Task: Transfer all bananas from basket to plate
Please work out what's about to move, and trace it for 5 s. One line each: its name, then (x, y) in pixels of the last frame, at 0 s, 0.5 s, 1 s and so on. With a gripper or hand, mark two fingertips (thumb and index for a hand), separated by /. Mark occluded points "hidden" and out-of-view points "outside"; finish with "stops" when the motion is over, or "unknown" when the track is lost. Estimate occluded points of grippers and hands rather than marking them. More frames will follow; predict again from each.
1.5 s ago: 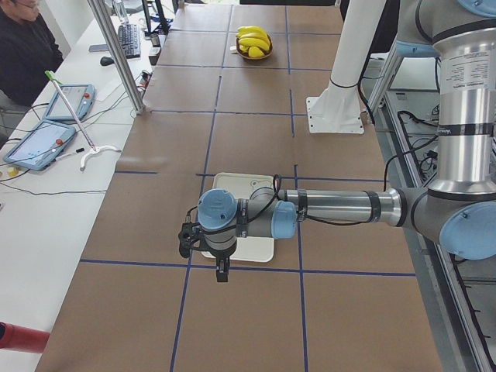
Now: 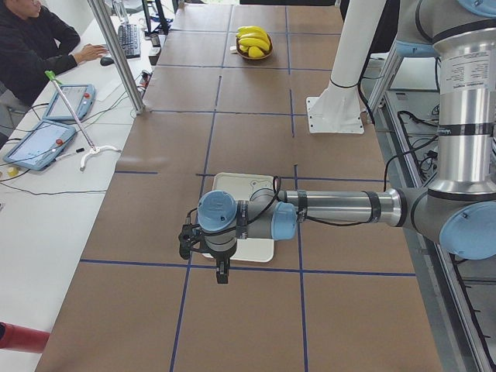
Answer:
person's hand: (102, 48)/(108, 51) (99, 48)/(104, 51) (96, 47)/(101, 51) stops
robot's left gripper: (225, 277)/(226, 248) (225, 277)/(226, 248) (225, 276)/(226, 247) (224, 274)/(226, 245) (224, 271)/(226, 242) (224, 265)/(226, 236) stops
robot's right gripper: outside outside outside outside outside (249, 1)/outside (249, 11)/(249, 7) (253, 21)/(253, 17) (256, 28)/(256, 23) stops

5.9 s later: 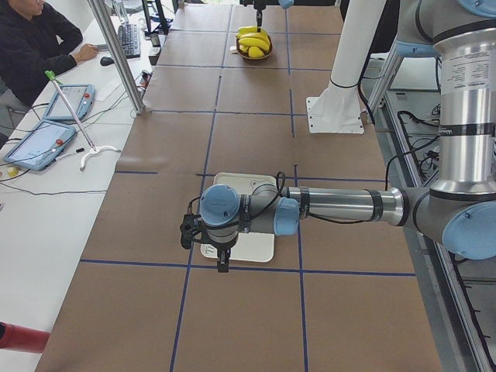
bright yellow banana: (253, 31) (251, 19) (245, 9) (231, 4) (228, 17) (231, 39) (240, 51) (249, 62) (255, 69) stops
robot's left gripper: (225, 265)/(227, 236) (224, 264)/(226, 235) (224, 263)/(226, 235) (217, 255)/(219, 227) (206, 215)/(209, 190) (204, 159)/(205, 137) (210, 122)/(208, 101) (225, 90)/(220, 69) (236, 79)/(232, 58) (244, 76)/(240, 56) (246, 75)/(243, 57)
robot's right gripper: (258, 32)/(258, 30) (256, 25)/(256, 24) (251, 7)/(252, 6) outside (225, 16)/(226, 16) (236, 37)/(236, 37) (249, 60)/(249, 60) (256, 66)/(255, 67) (258, 68)/(257, 69) stops

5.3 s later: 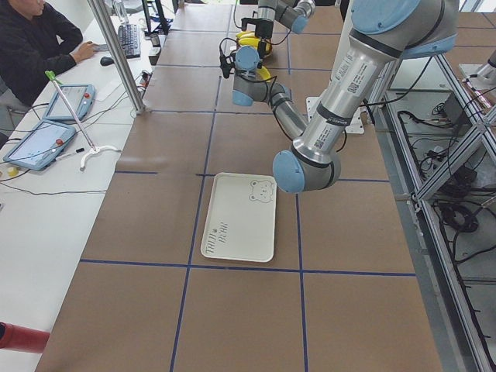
bright yellow banana: (257, 72) (244, 95) (231, 118) (227, 154) (234, 204) (235, 226) (235, 233) (235, 237) stops
robot's left gripper: (246, 71)/(244, 62) (242, 72)/(241, 65) (227, 99)/(225, 92) (216, 165)/(214, 158) (224, 214)/(222, 206) (227, 231)/(224, 223) (225, 236)/(222, 227) (227, 230)/(220, 209) (223, 216)/(217, 193) (221, 207)/(215, 185) (221, 201)/(216, 179)
robot's right gripper: (259, 69)/(258, 70) (260, 64)/(259, 67) (255, 59)/(254, 62) (250, 57)/(250, 59) (249, 57)/(249, 59) (248, 57)/(249, 59) (247, 57)/(248, 59) (243, 50)/(245, 51) (247, 38)/(248, 36) (256, 32)/(255, 28) (258, 31)/(256, 26)

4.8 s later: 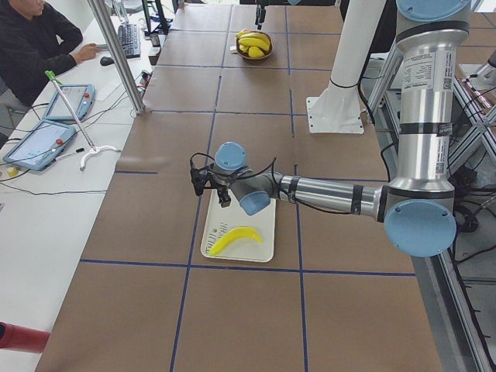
golden yellow banana: (255, 36) (255, 36) (255, 36) (255, 36) (255, 36) (255, 36) (255, 36) (255, 36) (250, 33) (245, 29) (243, 31)
robot's left gripper: (221, 202)/(215, 180) (221, 201)/(216, 179) (222, 200)/(216, 178) (222, 200)/(217, 178) (223, 200)/(217, 178) (223, 200)/(217, 178) (223, 200)/(217, 178) (223, 199)/(217, 178) (223, 197)/(217, 175) (224, 194)/(218, 172) (220, 166)/(214, 145)
robot's right gripper: (258, 30)/(256, 26) (258, 32)/(256, 27) (260, 33)/(259, 28) (259, 35)/(259, 31) (259, 36)/(258, 32) (257, 38)/(256, 34) (257, 38)/(256, 35) (257, 36)/(256, 34) (252, 19)/(252, 18) (248, 6)/(248, 5) (240, 29)/(239, 29)

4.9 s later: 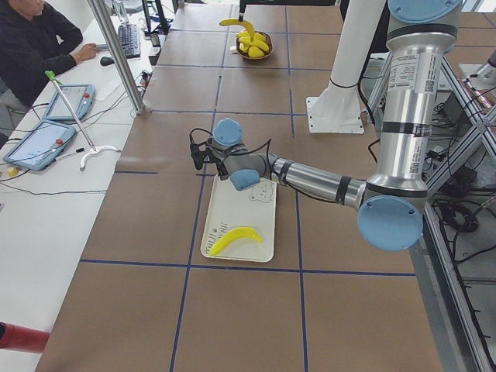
golden yellow banana: (241, 26) (251, 51) (260, 70) (265, 74) (268, 73) (270, 73) (269, 73) (253, 96) (239, 142) (243, 193) (242, 215)
robot's left gripper: (221, 175)/(215, 153) (222, 127)/(215, 108) (235, 96)/(228, 76) (249, 83)/(242, 64) (255, 81)/(248, 63) (256, 79)/(252, 66) (256, 75)/(254, 68) (243, 92)/(241, 86) (228, 150)/(226, 143) (233, 200)/(231, 194) (234, 222)/(232, 215)
robot's right gripper: (240, 22)/(240, 22) (246, 53)/(246, 54) (260, 68)/(258, 68) (264, 70)/(262, 71) (265, 71)/(263, 72) (265, 71)/(264, 72) (266, 68)/(263, 69) (266, 63)/(263, 65) (264, 57)/(261, 59) (261, 56)/(258, 57) (259, 56)/(257, 57)

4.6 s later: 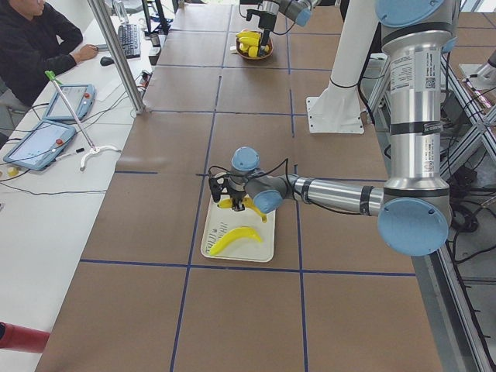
golden yellow banana: (243, 205) (242, 219) stops
robot's left gripper: (234, 208)/(232, 201) (234, 224)/(231, 214) (236, 220)/(231, 199) (234, 196)/(230, 175) (233, 188)/(229, 167) (233, 188)/(229, 167) stops
robot's right gripper: (260, 56)/(258, 57) (258, 55)/(256, 56) (253, 49)/(252, 49) (252, 39)/(252, 37) (257, 39)/(257, 33) (259, 43)/(259, 33) (261, 48)/(261, 38) (261, 48)/(260, 39) (260, 46)/(259, 39) (259, 46)/(259, 41) (258, 43)/(257, 38)

